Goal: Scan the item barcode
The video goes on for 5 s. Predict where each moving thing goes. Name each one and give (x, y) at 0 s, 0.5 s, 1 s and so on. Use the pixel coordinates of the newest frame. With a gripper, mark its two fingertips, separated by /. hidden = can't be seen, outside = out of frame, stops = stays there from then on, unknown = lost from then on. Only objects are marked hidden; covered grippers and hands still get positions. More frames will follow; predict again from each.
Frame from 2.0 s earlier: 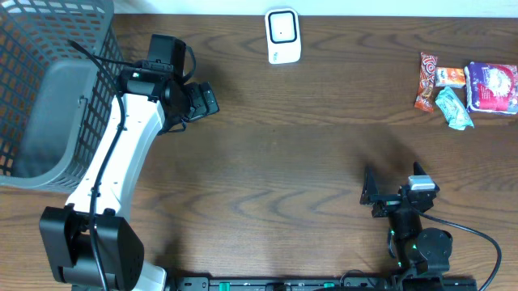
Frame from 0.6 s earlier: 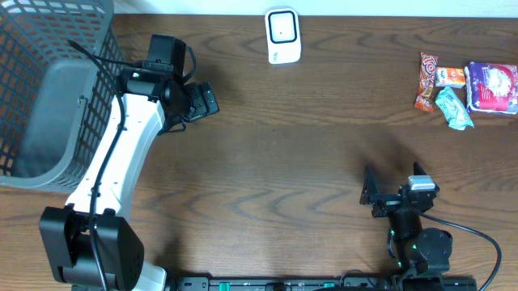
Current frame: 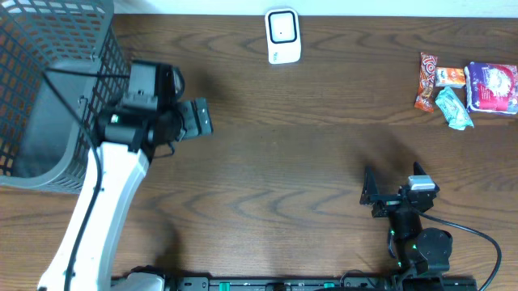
left gripper: (164, 101)/(202, 101) (159, 142)/(201, 141) (155, 171)/(199, 172) (155, 179)/(199, 181) (155, 172)/(200, 175) (156, 165)/(200, 170) (153, 158)/(198, 164) (151, 156)/(196, 162) (150, 156)/(195, 162) (149, 157)/(194, 162) (149, 161)/(194, 166)

